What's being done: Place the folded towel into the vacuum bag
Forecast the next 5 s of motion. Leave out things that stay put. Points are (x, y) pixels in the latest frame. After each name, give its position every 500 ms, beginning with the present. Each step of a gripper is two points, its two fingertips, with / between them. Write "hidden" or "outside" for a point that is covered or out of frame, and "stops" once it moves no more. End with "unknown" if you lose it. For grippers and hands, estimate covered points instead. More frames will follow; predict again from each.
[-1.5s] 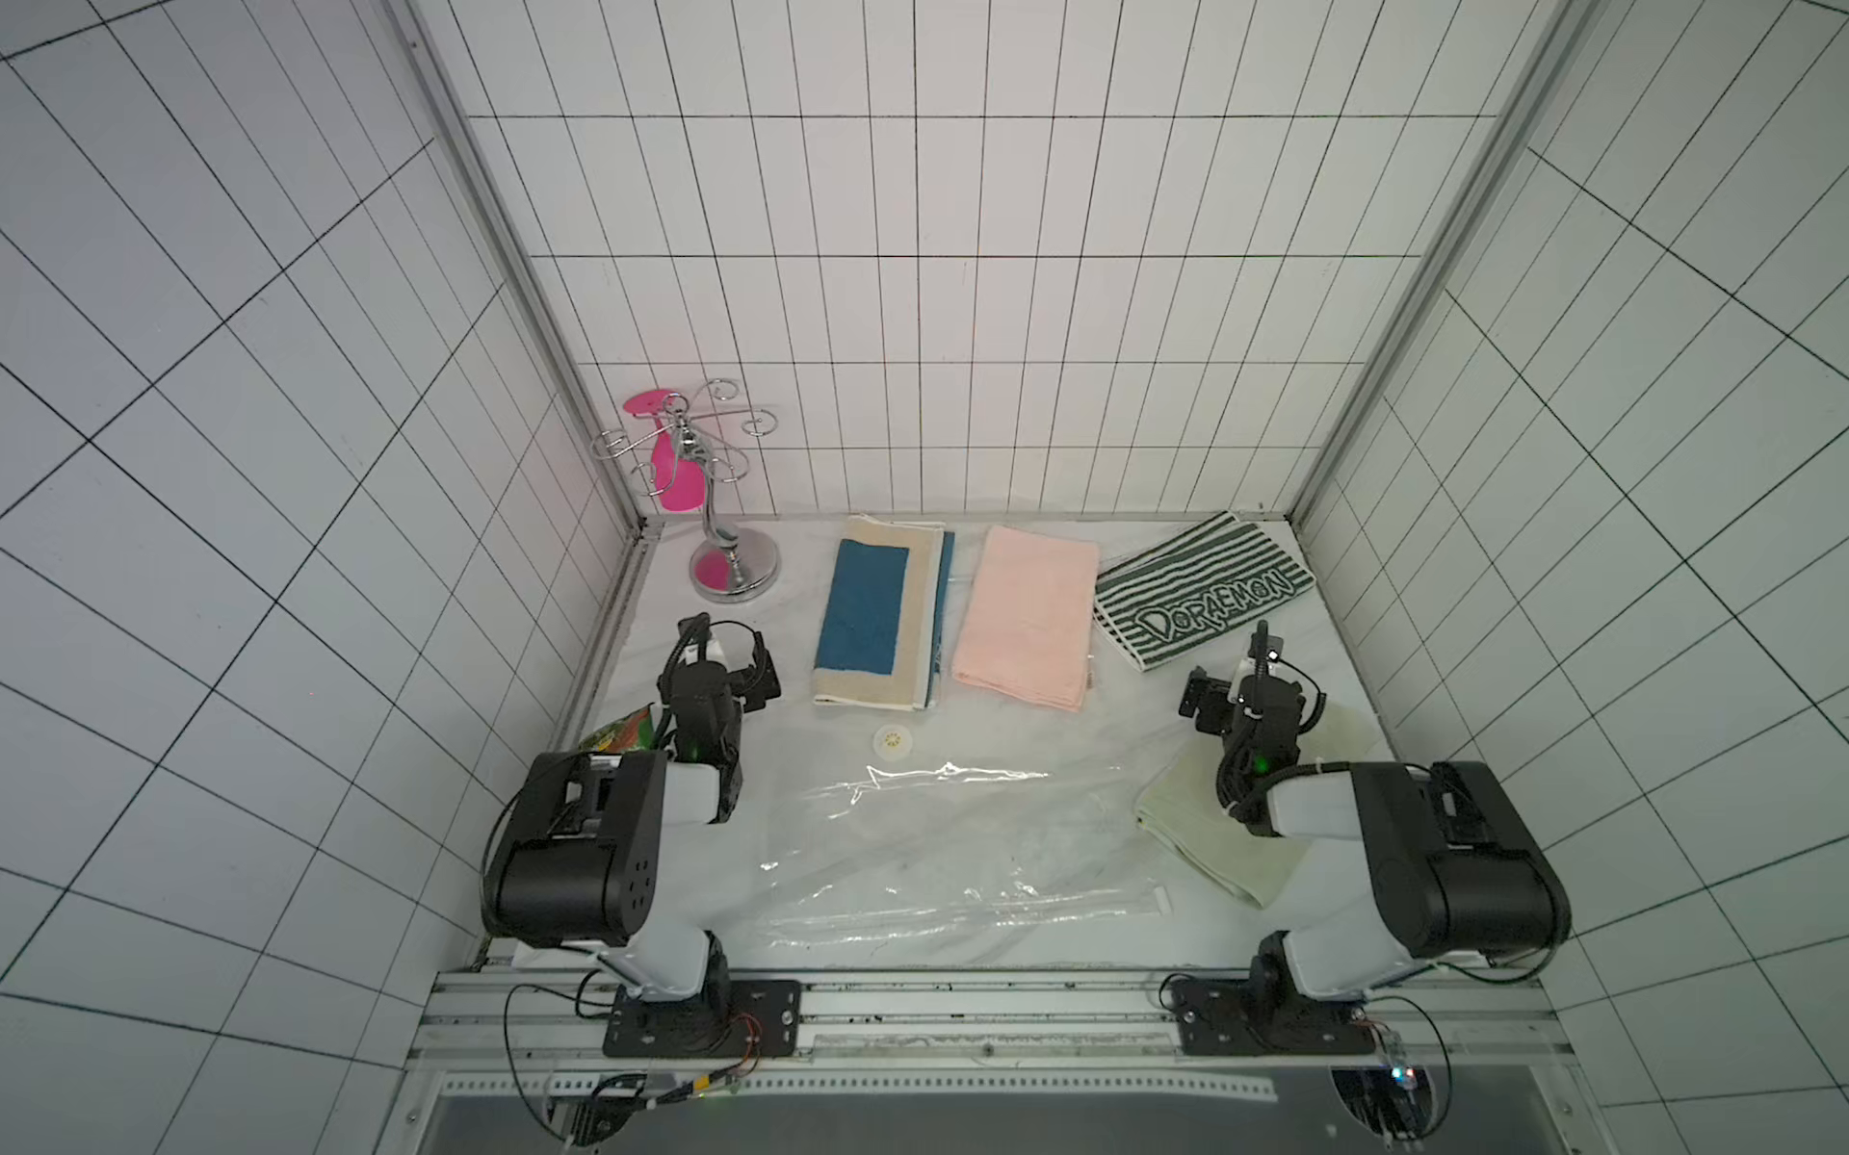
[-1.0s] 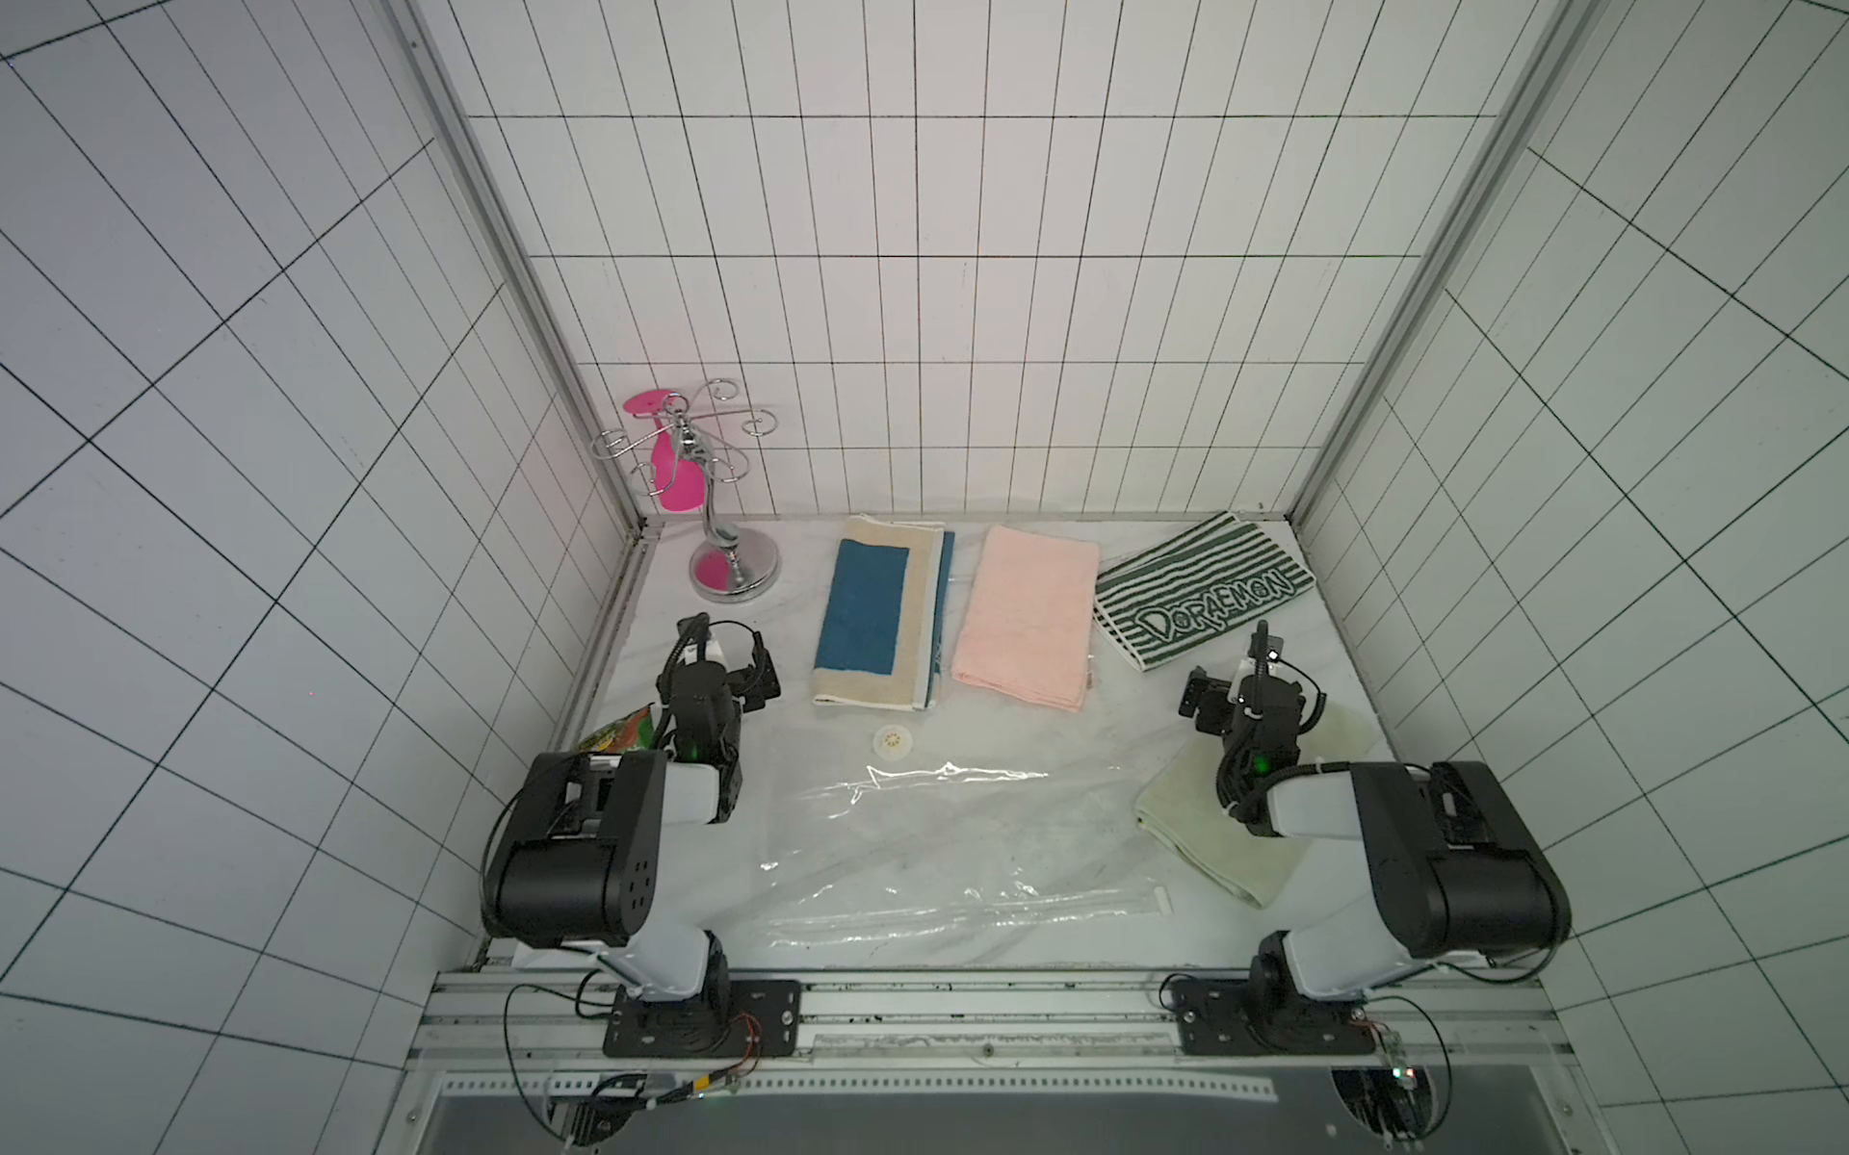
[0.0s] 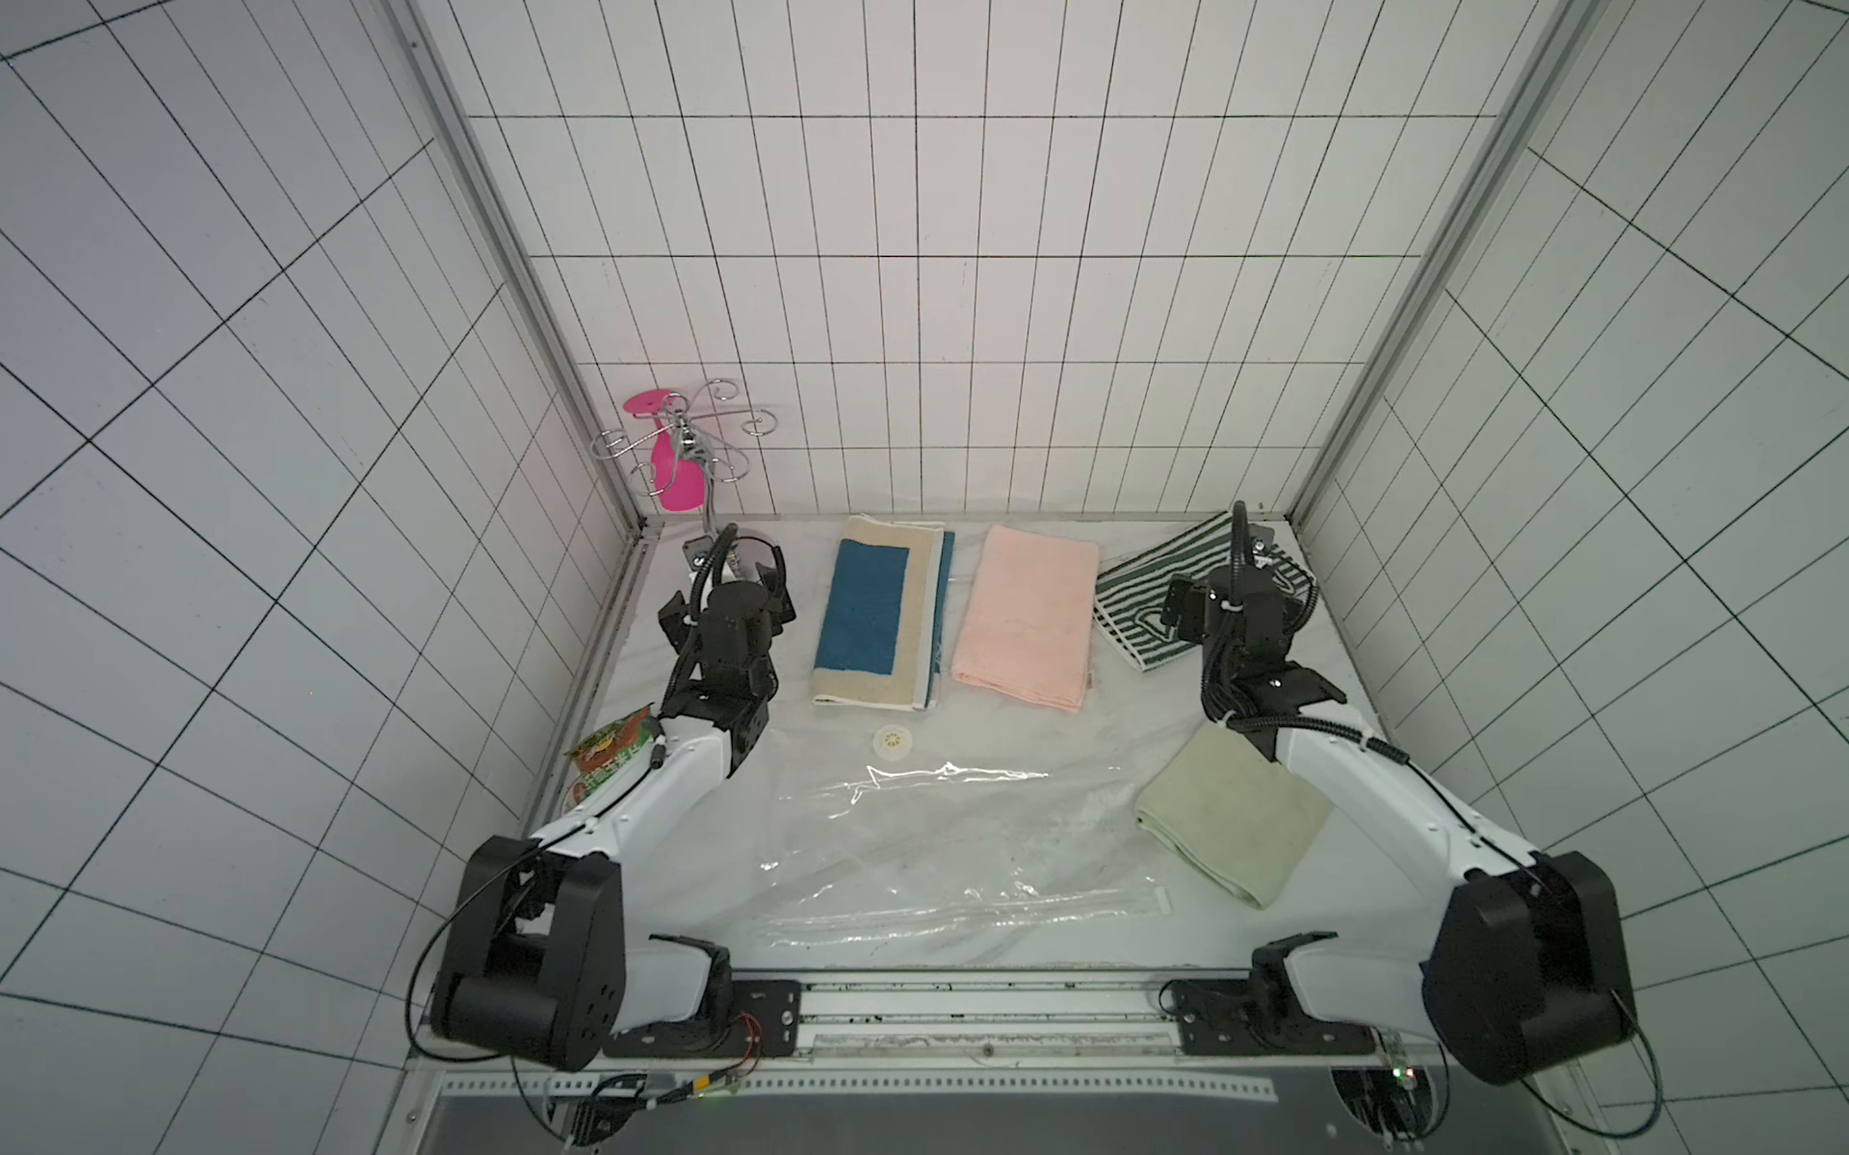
pink folded towel: (1026, 618) (1026, 618) (1026, 618) (1024, 616) (1023, 613) (1044, 612) (1075, 615) (1075, 616) (1077, 617) (1091, 561) (1187, 578)
robot's left gripper: (681, 595)/(754, 568) (729, 564)/(786, 539) (775, 618)/(824, 591) (790, 628)/(832, 598) (799, 673)/(836, 641) stops
robot's right gripper: (1188, 576)/(1266, 593) (1113, 620)/(1155, 640) (1081, 635)/(1117, 655) (1065, 639)/(1097, 655) (1073, 639)/(1086, 646) (1096, 586)/(1097, 587) (1135, 595)/(1140, 597) (1045, 600)/(1092, 595) (1026, 629)/(1052, 625) (1075, 549)/(1078, 549) (1250, 488)/(1255, 489)

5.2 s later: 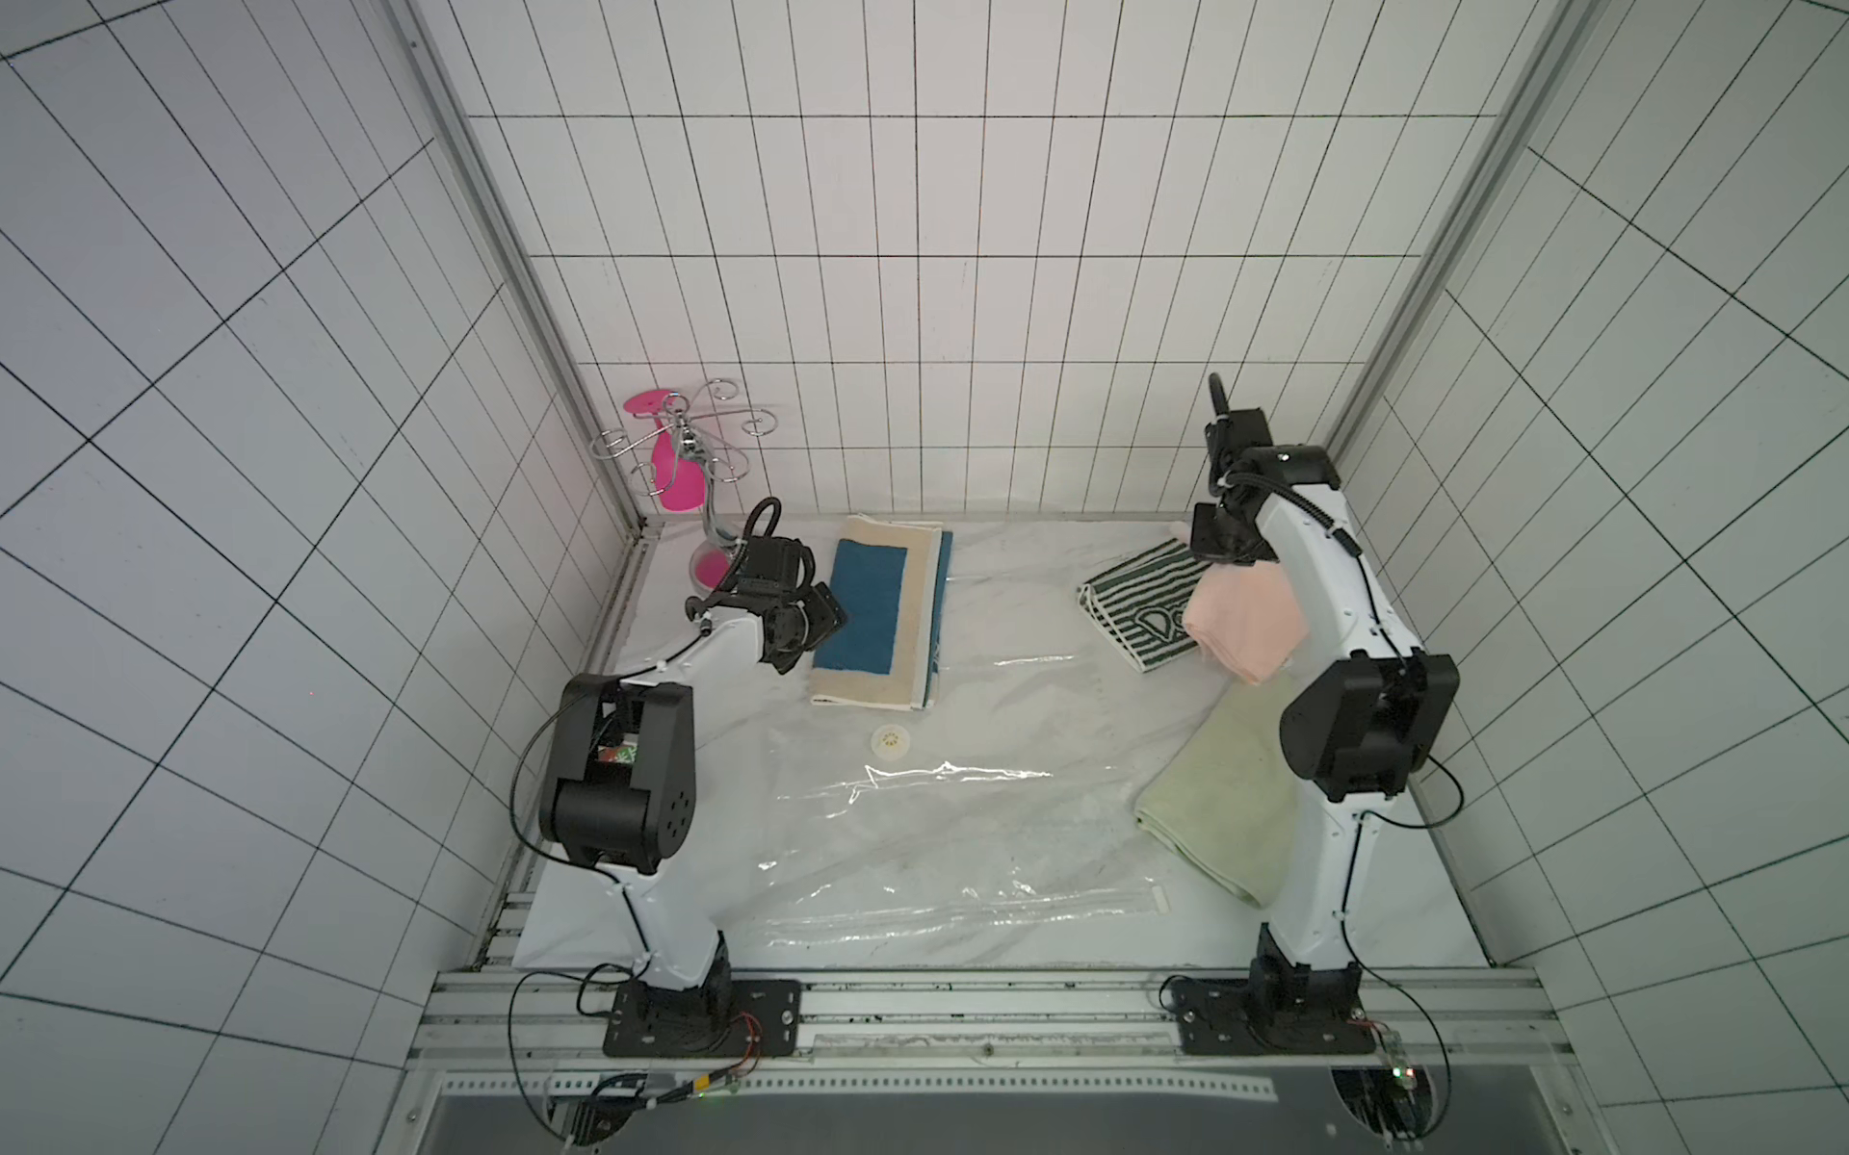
pink folded towel: (1245, 615) (1227, 628) (1209, 642) stops
blue and beige folded towel: (881, 615) (882, 615) (884, 615) (893, 619) (905, 627) (912, 631) (933, 649) (1003, 727) stops
robot's left gripper: (803, 647)/(841, 615) (794, 609)/(843, 586) (812, 647)/(847, 634) (857, 646)/(859, 645) (874, 683)/(875, 683) (882, 685)/(886, 682) (826, 627)/(848, 601) (892, 677)/(917, 656) (919, 676)/(949, 664) (941, 719)/(960, 711) (960, 676)/(961, 675)
robot's right gripper: (1222, 563)/(1227, 563) (1141, 645)/(1196, 653) (1094, 602)/(1144, 610) (1037, 629)/(1075, 644) (962, 678)/(998, 694) (945, 684)/(958, 692) (967, 631)/(969, 634) (1036, 779)/(1066, 802) (1051, 704)/(1092, 722) (1045, 699)/(1054, 704) (1044, 687)/(1049, 690)

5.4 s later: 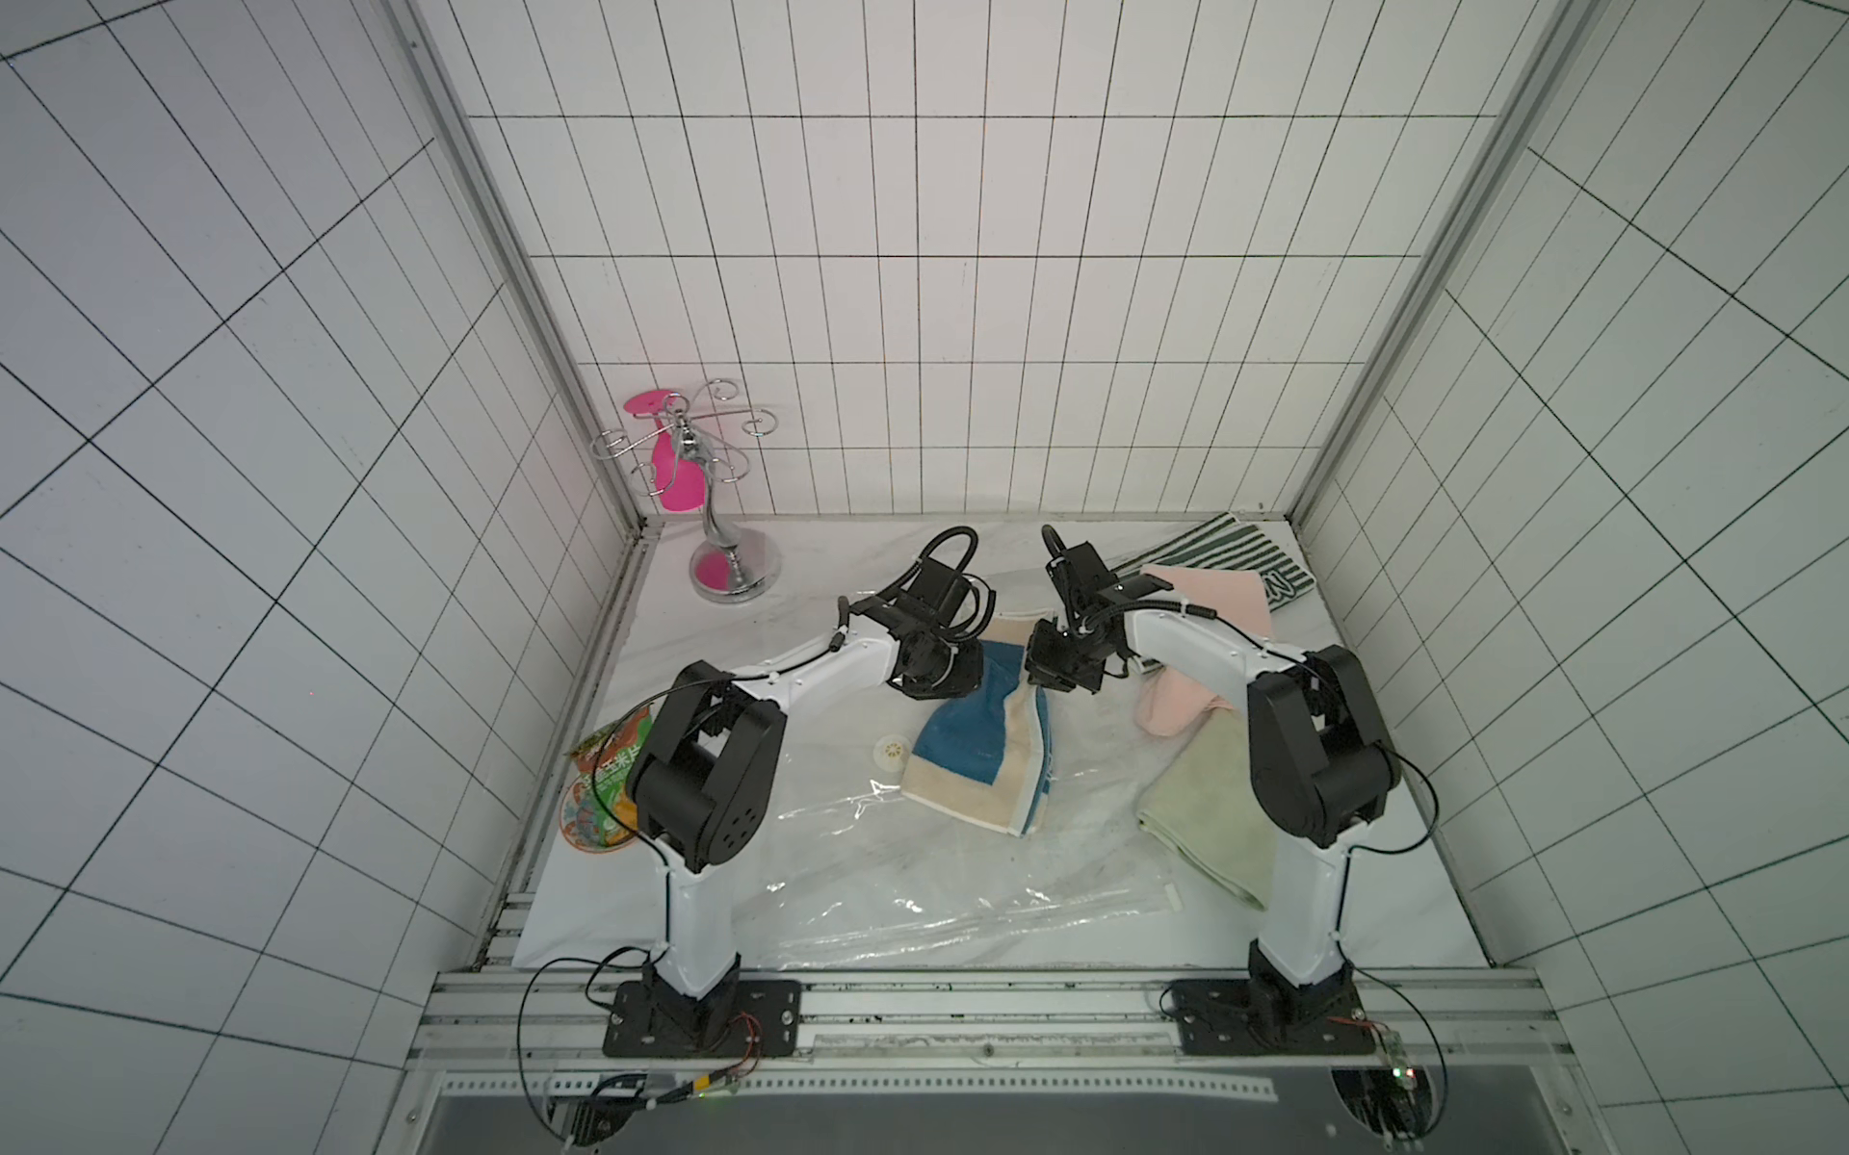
blue and beige folded towel: (985, 725) (991, 719) (988, 716) (988, 716) (988, 716) (989, 716) (991, 716) (992, 717) (998, 721) (1029, 718) (1121, 710)
robot's left gripper: (972, 688)/(973, 688) (966, 706)/(972, 704) (925, 684)/(938, 675) (930, 696)/(938, 691) (955, 690)/(963, 685) (961, 687)/(969, 682) (967, 687)/(975, 682) (967, 692)/(975, 686) (966, 671)/(974, 664) (882, 668)/(893, 661) (902, 667)/(913, 662)
robot's right gripper: (1030, 680)/(1034, 682) (986, 659)/(995, 666) (987, 676)/(993, 680) (989, 677)/(997, 682) (976, 672)/(998, 686) (963, 662)/(992, 682) (961, 664)/(996, 679) (956, 665)/(994, 677) (981, 688)/(999, 689) (1001, 653)/(1009, 654) (1107, 664)/(1115, 667)

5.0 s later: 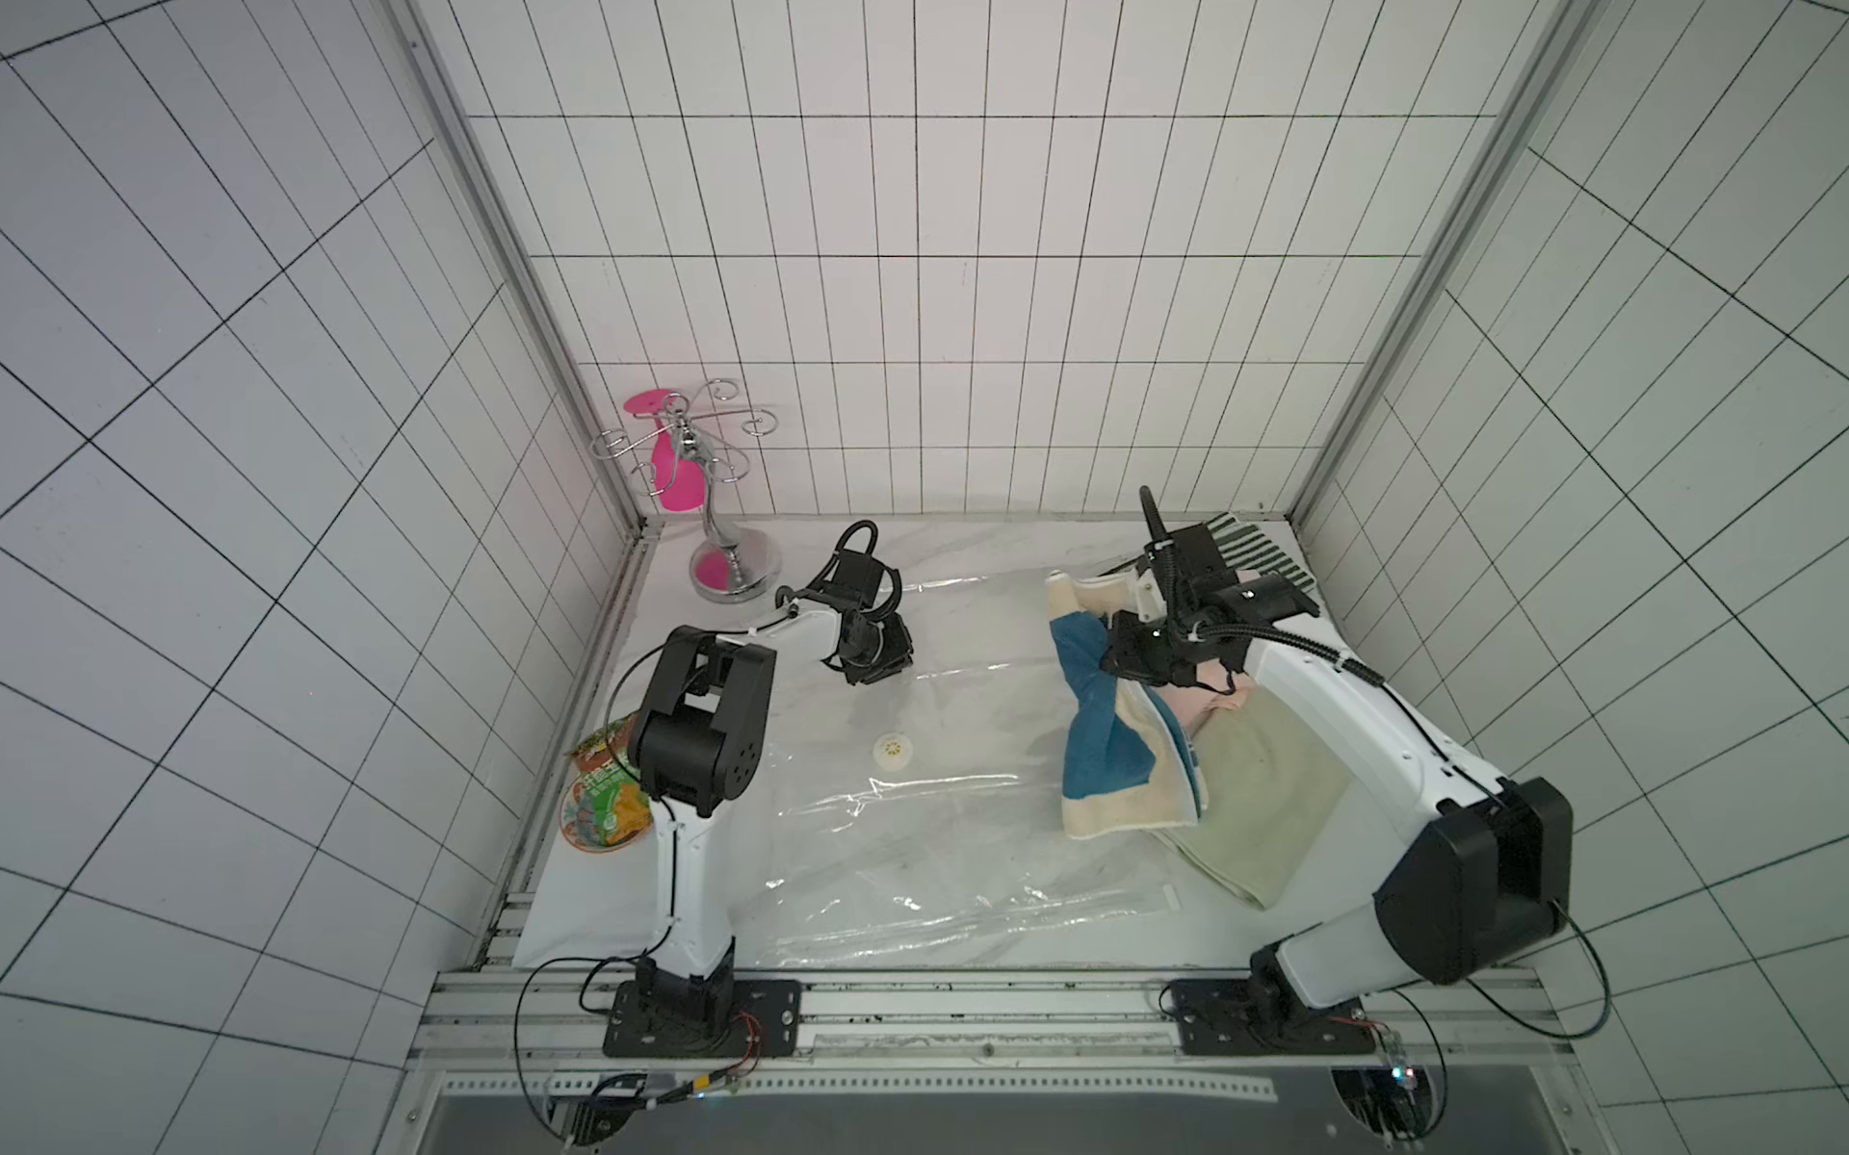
blue and beige folded towel: (1121, 710) (1199, 710) (1196, 733) stops
clear plastic vacuum bag: (951, 757) (945, 742) (945, 742) (945, 742) (945, 742) (944, 737) (941, 728) stops
robot's left gripper: (902, 668)/(913, 662) (908, 633)/(920, 627) (917, 671)/(933, 668) (883, 684)/(899, 680) (880, 716)/(905, 713) (899, 788)/(916, 785) (912, 783)/(927, 778) (920, 789)/(935, 784) (909, 758)/(927, 755) (904, 764)/(935, 790) (926, 807)/(951, 854)
robot's right gripper: (1107, 664)/(1115, 667) (1195, 667)/(1204, 670) (1166, 685)/(1219, 704) (1150, 691)/(1229, 698) (1098, 863)/(1164, 865) (1092, 853)/(1143, 886) (1040, 779)/(1069, 815) (1038, 712)/(1057, 745) (1068, 730)/(1070, 736) (1077, 741)/(1080, 747) (1078, 745)/(1081, 751)

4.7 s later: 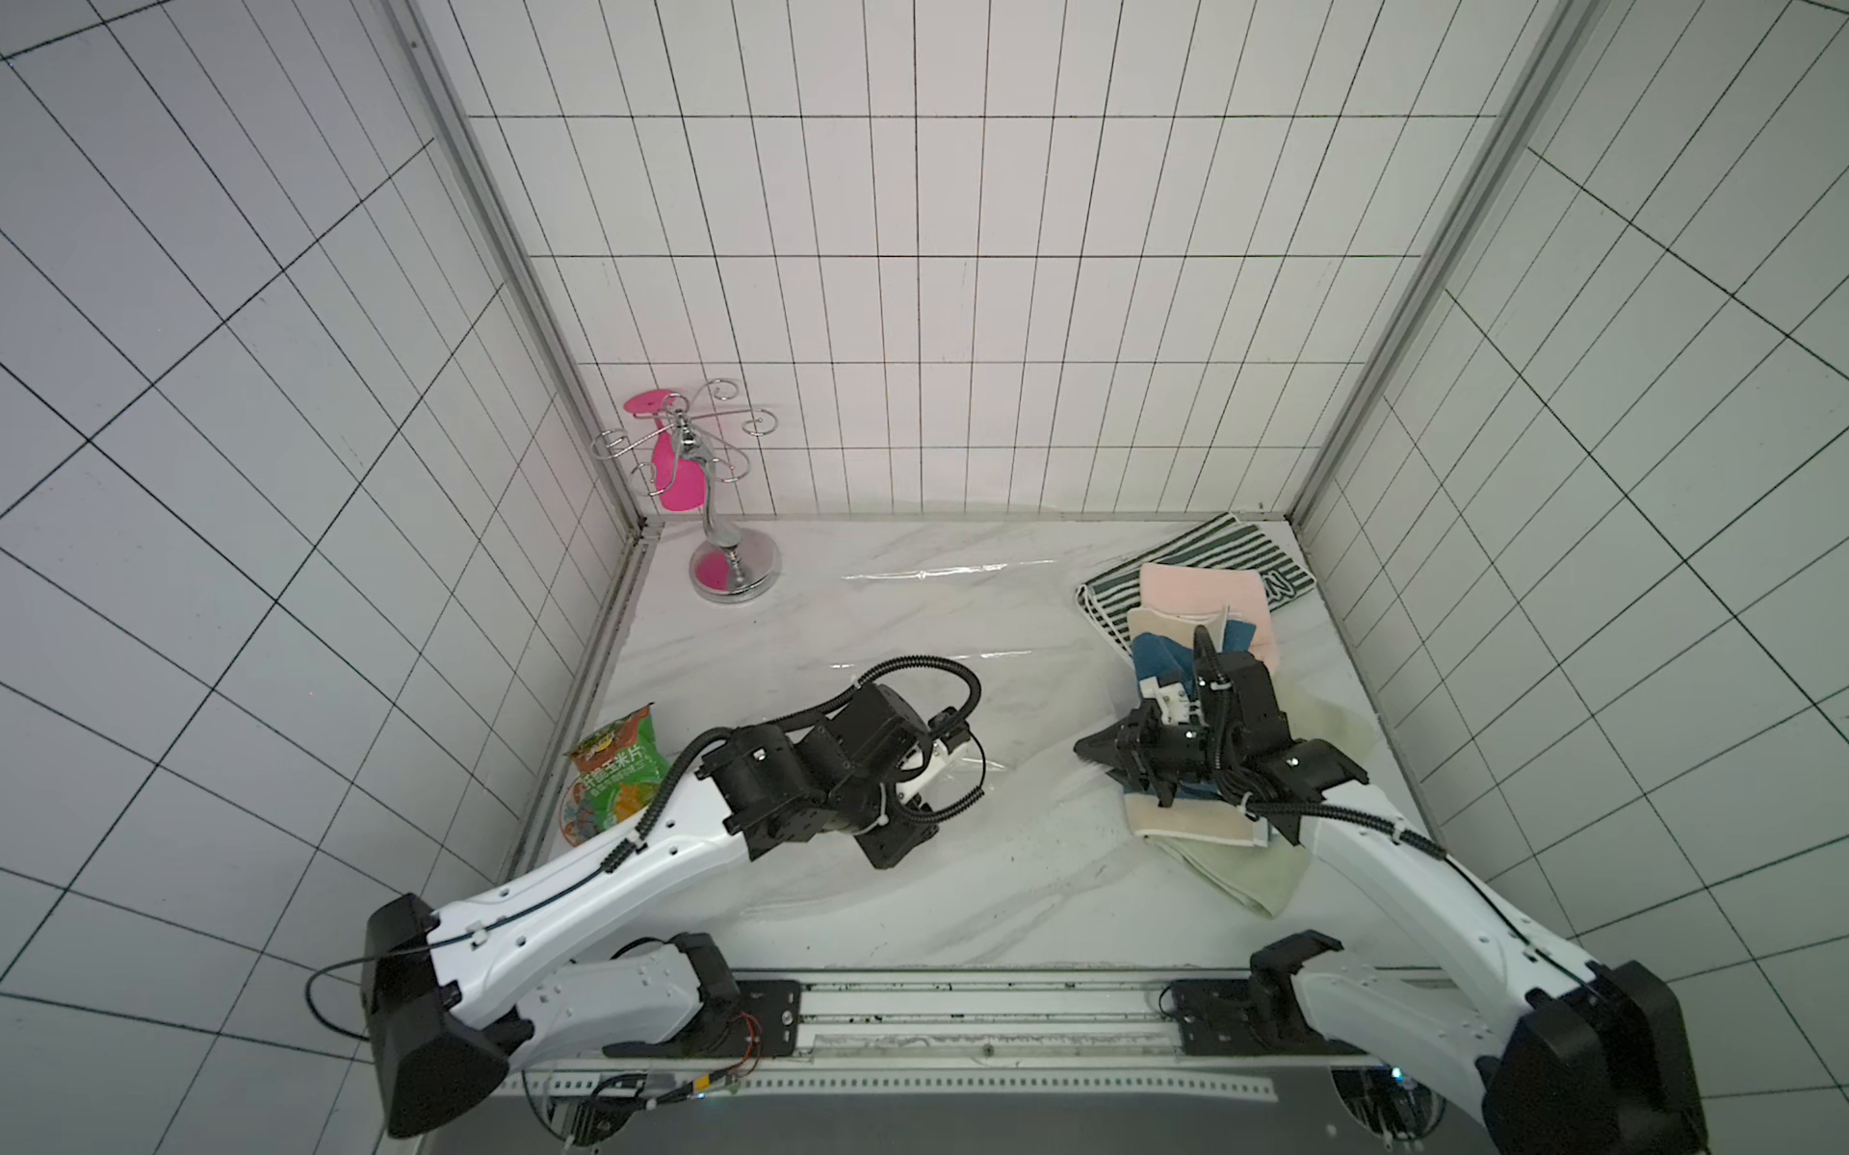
robot's left gripper: (907, 798)/(933, 834) (928, 814)/(951, 862) (918, 810)/(939, 858) (916, 808)/(936, 853) (923, 806)/(938, 834) (946, 801)/(947, 802) (967, 774)/(968, 774) (1000, 833)/(1001, 834) (996, 802)/(997, 802) (991, 703)/(992, 704) (985, 730)/(986, 731)
robot's right gripper: (1076, 746)/(1079, 752) (1078, 745)/(1081, 752) (1080, 744)/(1083, 750) (1081, 743)/(1084, 749) (1082, 743)/(1084, 749) (1091, 728)/(1099, 750) (1150, 719)/(1178, 754) (1098, 773)/(1100, 775) (1038, 802)/(1038, 802) (1061, 821)/(1062, 822) (1015, 768)/(1016, 769)

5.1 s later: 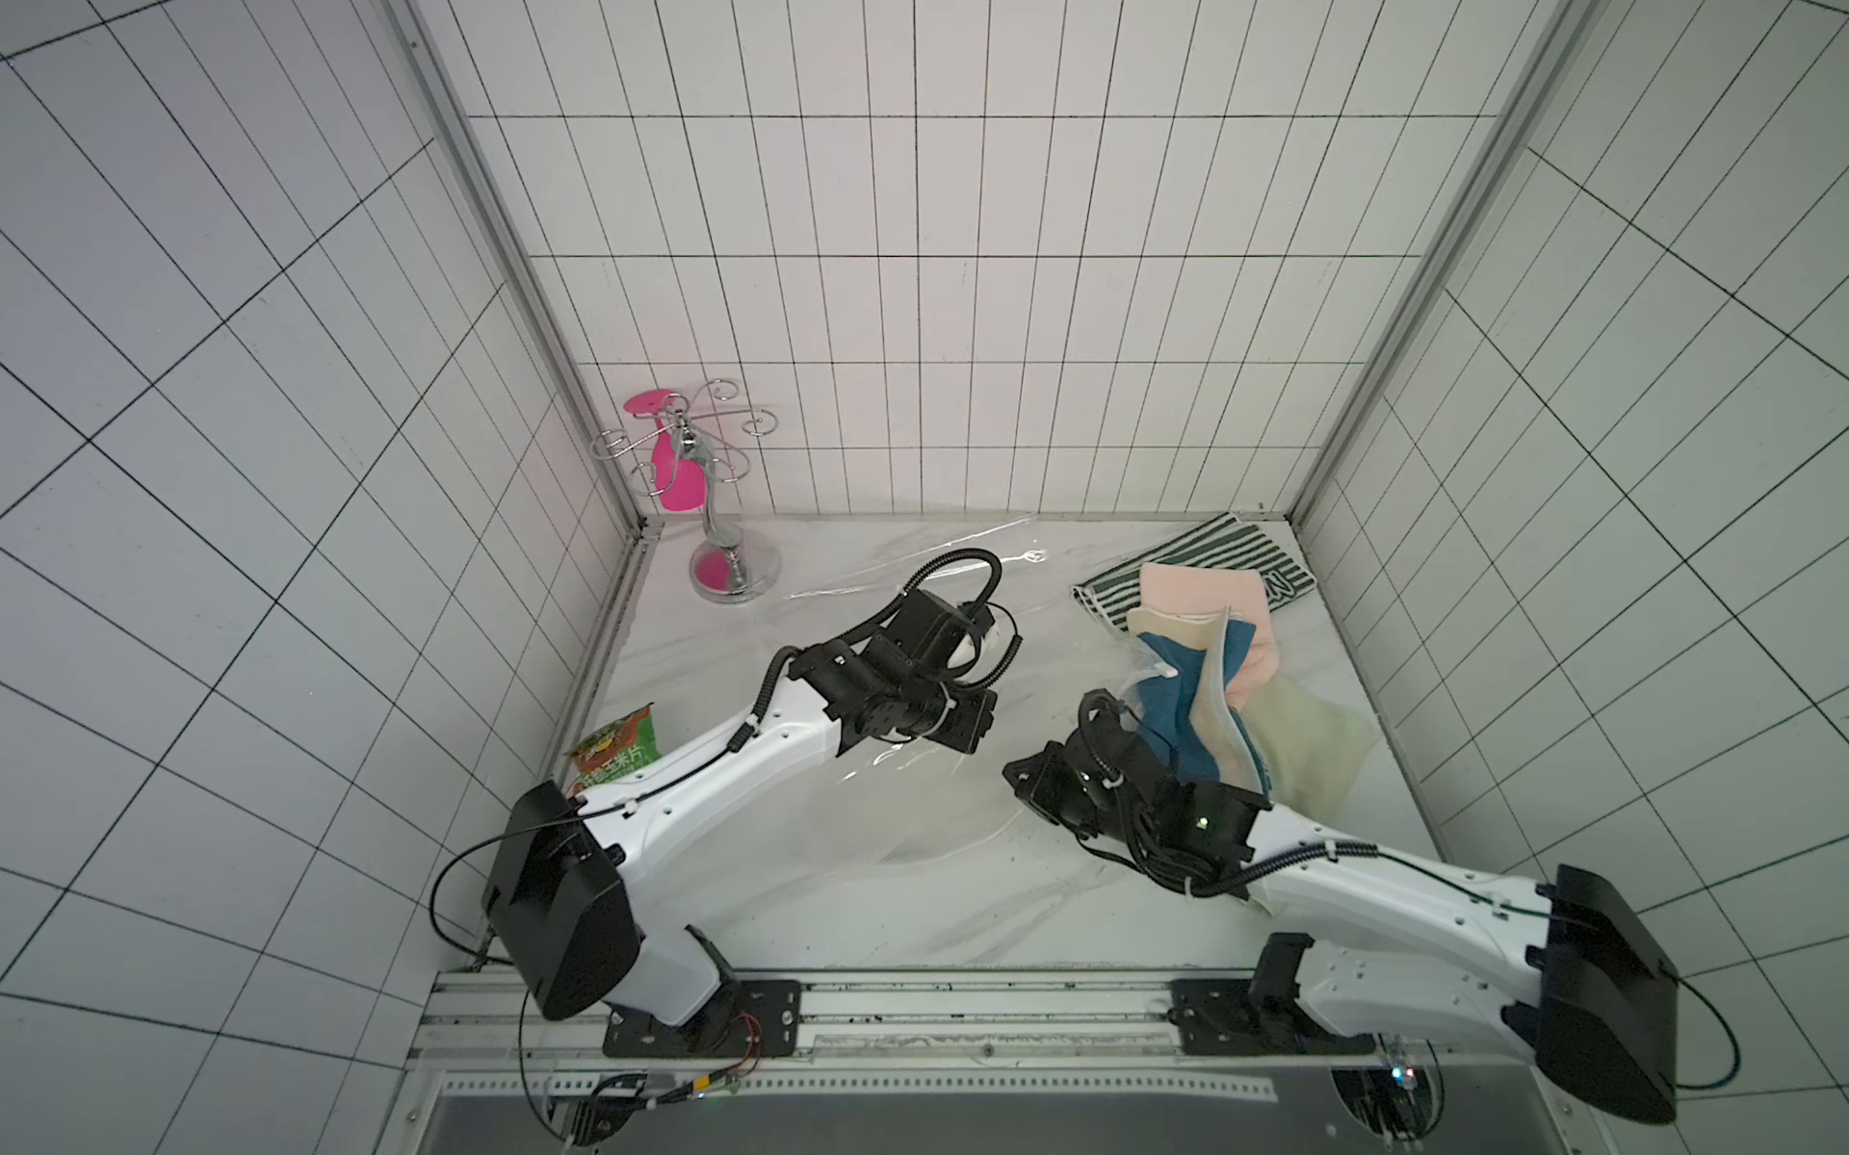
clear plastic vacuum bag: (936, 696) (933, 693) (944, 689) (965, 681) (982, 687) (985, 698) (970, 694) (968, 693) stops
robot's left gripper: (987, 722)/(989, 722) (977, 706)/(978, 707) (970, 686)/(971, 686) (978, 630)/(980, 631) (979, 609)/(980, 609) (994, 644)/(995, 644) (940, 641)/(941, 641) (941, 649)/(942, 649) stops
robot's right gripper: (1008, 770)/(1008, 771) (1035, 721)/(1036, 721) (974, 720)/(975, 720) (964, 717)/(965, 718) (949, 735)/(951, 736) (904, 737)/(906, 738) (931, 767)/(943, 772) (999, 758)/(1015, 756) (1161, 695)/(1206, 721) (1207, 677)/(1276, 717) (1183, 668)/(1237, 706)

